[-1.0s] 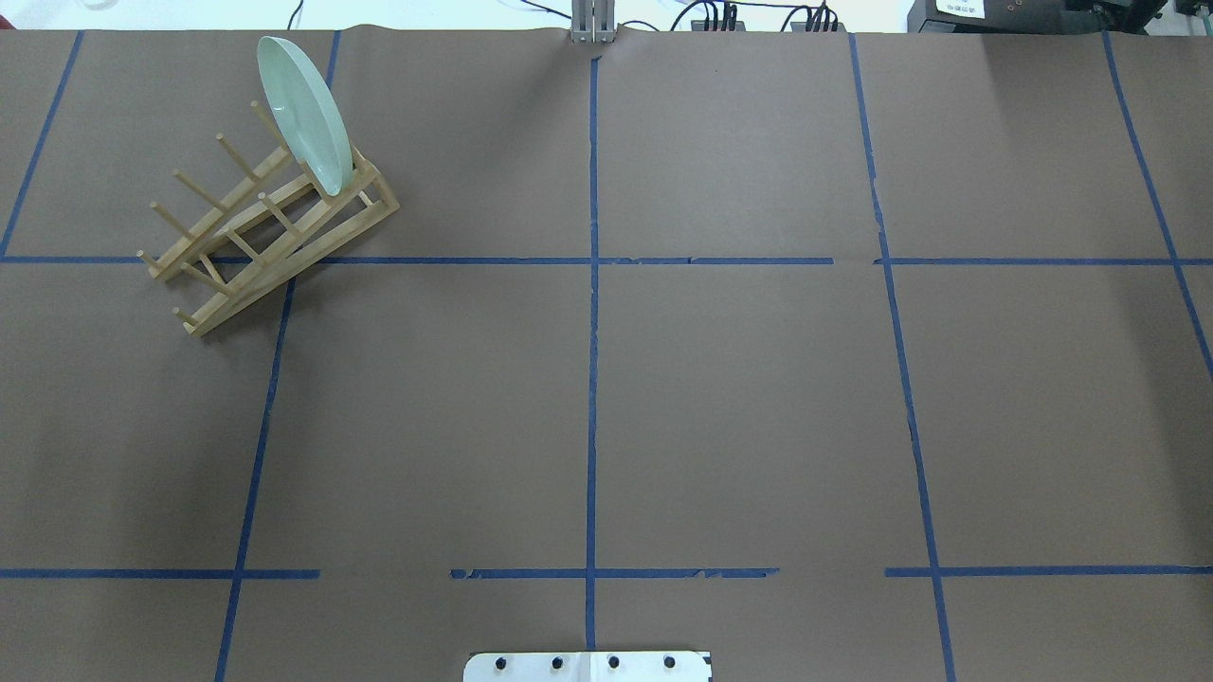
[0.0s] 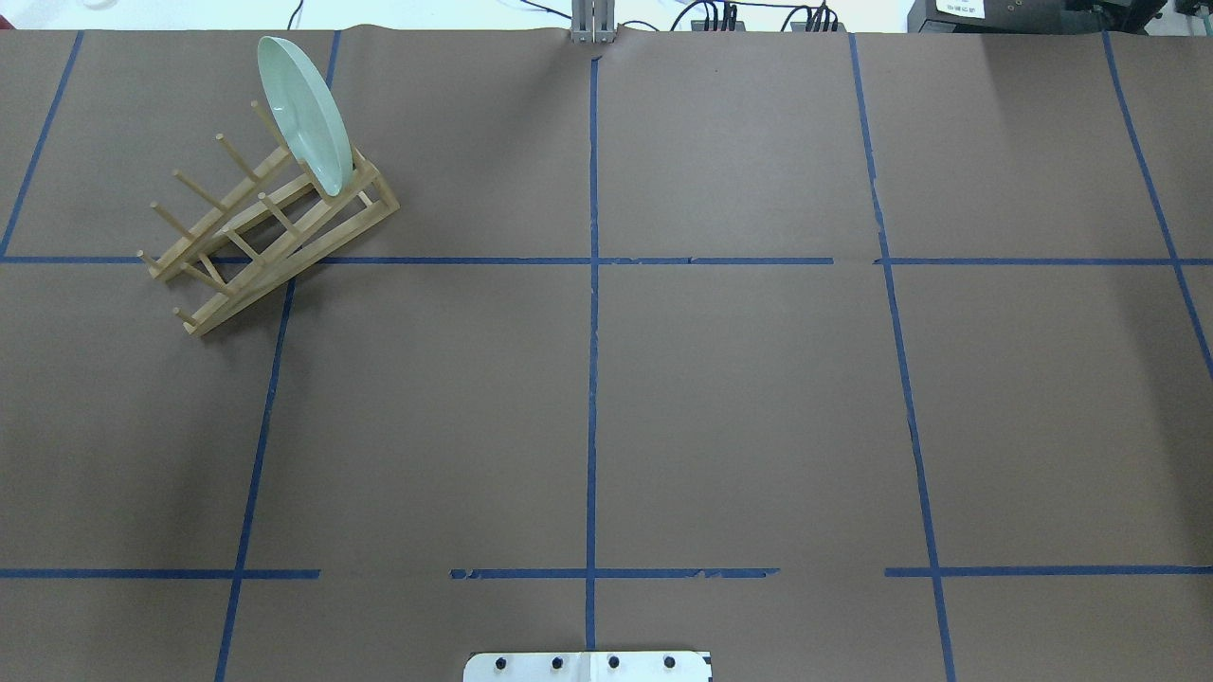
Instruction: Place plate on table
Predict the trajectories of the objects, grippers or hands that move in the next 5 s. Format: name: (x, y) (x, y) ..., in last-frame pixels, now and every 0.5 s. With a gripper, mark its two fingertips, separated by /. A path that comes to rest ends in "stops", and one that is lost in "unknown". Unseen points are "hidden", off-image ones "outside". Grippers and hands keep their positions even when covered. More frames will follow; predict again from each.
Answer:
pale green plate: (305, 116) (305, 116) (305, 116) (305, 116) (305, 116) (305, 116) (305, 113) (307, 98) (308, 64) (355, 122) (392, 263)
wooden dish rack: (269, 227) (269, 227) (269, 227) (269, 227) (269, 227) (269, 227) (269, 226) (269, 215) (272, 206) stops
robot's left gripper: outside outside (20, 110)/(61, 58) (178, 78)/(203, 9) (240, 69)/(266, 1) (271, 78)/(296, 18) (294, 65)/(304, 42) (301, 45)/(303, 41) outside (354, 37)/(356, 32) (426, 217)/(430, 214)

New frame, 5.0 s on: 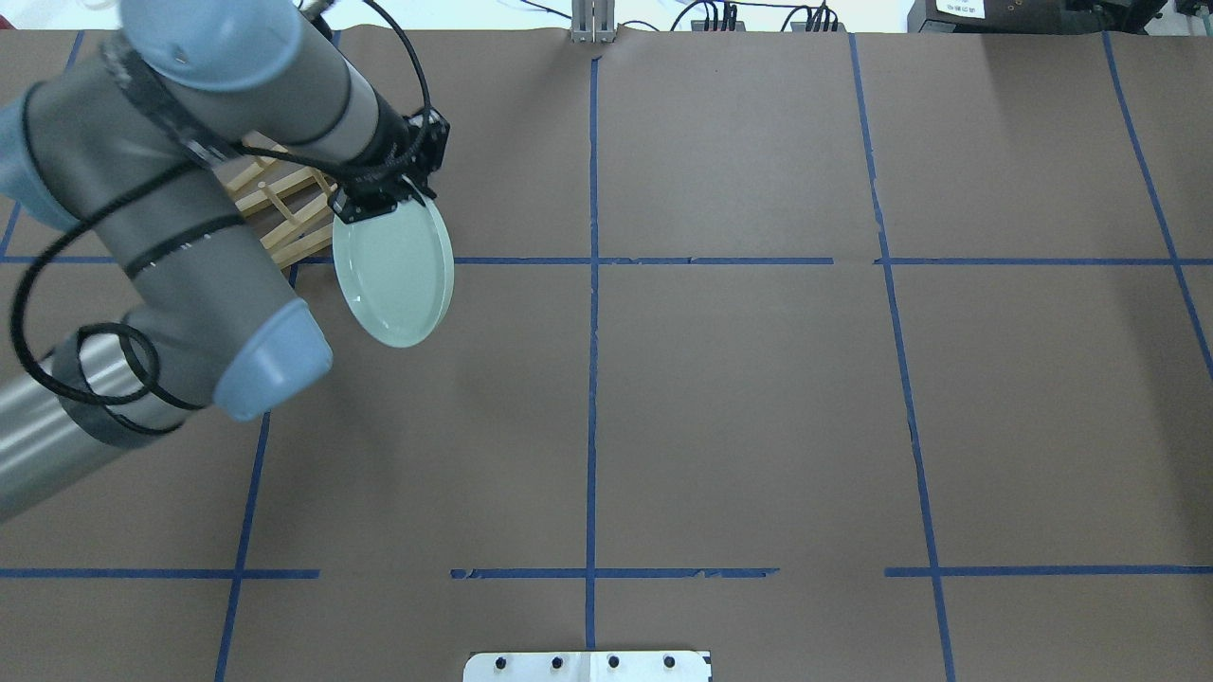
pale green plate: (392, 267) (401, 312) (410, 357) (418, 402) stops
robot's left gripper: (427, 221)/(430, 218) (461, 323)/(465, 322) (484, 367)/(488, 366) (478, 369)/(504, 365) (340, 186)/(422, 170) (19, 91)/(111, 95) outside outside outside outside outside

